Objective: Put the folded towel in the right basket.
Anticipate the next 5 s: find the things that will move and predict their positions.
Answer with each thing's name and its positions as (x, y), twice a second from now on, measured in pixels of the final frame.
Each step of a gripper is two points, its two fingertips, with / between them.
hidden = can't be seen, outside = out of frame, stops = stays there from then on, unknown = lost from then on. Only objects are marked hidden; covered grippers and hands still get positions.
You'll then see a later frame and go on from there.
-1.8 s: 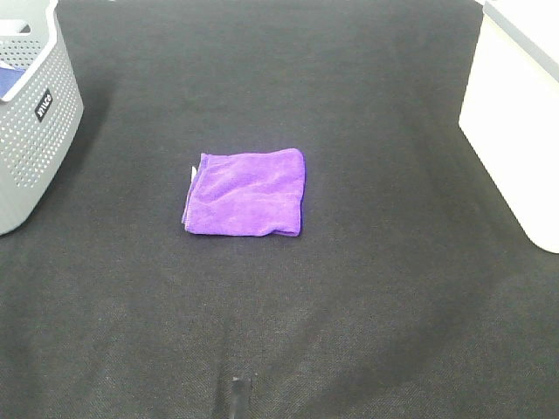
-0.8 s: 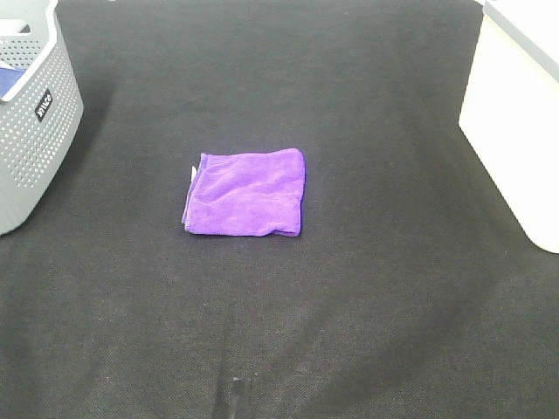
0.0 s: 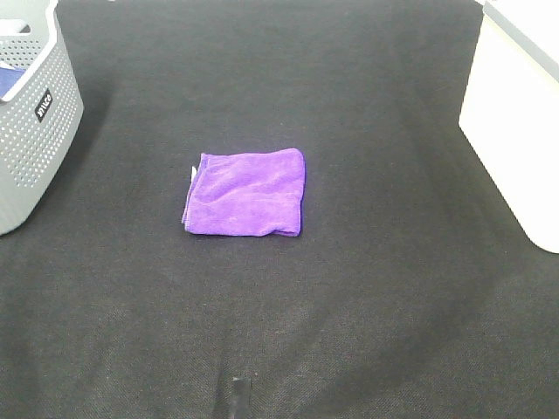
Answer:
black robot gripper: outside outside outside outside outside outside (395, 57)/(475, 99) (316, 119)/(379, 150) (278, 151)/(330, 172) (261, 167)/(304, 179) (245, 183)/(279, 186)

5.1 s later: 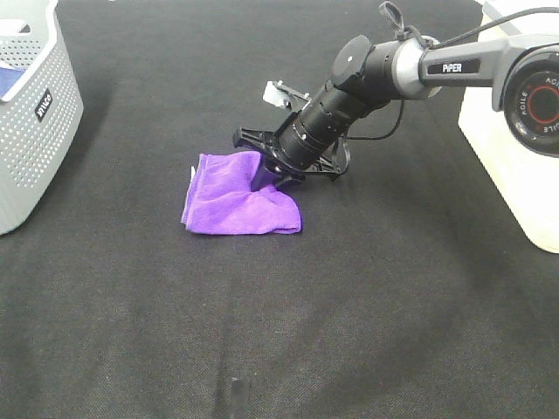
folded purple towel: (239, 196) (268, 168) hidden hidden hidden hidden hidden hidden hidden hidden hidden
black robot gripper: (254, 187)/(263, 188) (269, 135)/(277, 137) outside outside outside outside outside outside outside outside outside

